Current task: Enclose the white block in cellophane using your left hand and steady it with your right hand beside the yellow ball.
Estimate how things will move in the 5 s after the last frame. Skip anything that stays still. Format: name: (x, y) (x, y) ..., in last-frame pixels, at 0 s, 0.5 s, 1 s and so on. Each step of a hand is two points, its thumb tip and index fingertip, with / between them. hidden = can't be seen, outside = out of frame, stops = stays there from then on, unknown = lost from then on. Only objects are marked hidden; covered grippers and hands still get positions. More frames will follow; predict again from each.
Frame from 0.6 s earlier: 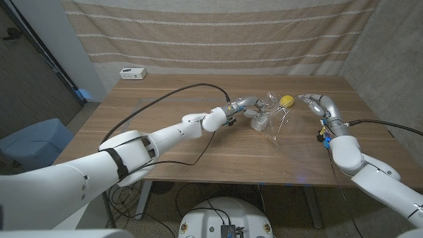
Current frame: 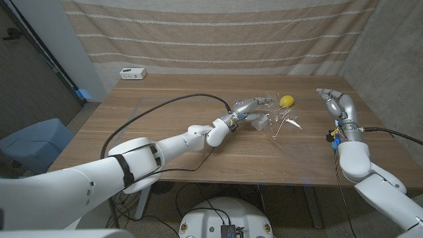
clear cellophane sheet: (277, 118) (279, 121) (280, 124) (281, 126) (282, 128) (282, 128) (279, 127) (275, 123) (272, 120) stops
white block: (260, 122) (263, 124) (265, 126) (266, 127) (267, 127) (265, 127) (261, 126) stops
left robot hand: (262, 116)/(274, 100) (266, 120)/(274, 108) (270, 125)/(275, 116) (272, 127)/(276, 120) (273, 128)/(277, 122) (269, 128)/(276, 120) (262, 125)/(272, 115) (268, 112)/(270, 101) (264, 99)/(266, 89) (251, 89)/(255, 78) (232, 85)/(238, 70)
right robot hand: (324, 97)/(317, 90) (327, 97)/(319, 89) (330, 98)/(320, 88) (332, 98)/(321, 88) (332, 98)/(322, 88) (332, 98)/(322, 88) (332, 98)/(321, 88) (330, 97)/(320, 88) (329, 97)/(319, 87) (326, 96)/(318, 86) (321, 96)/(318, 84)

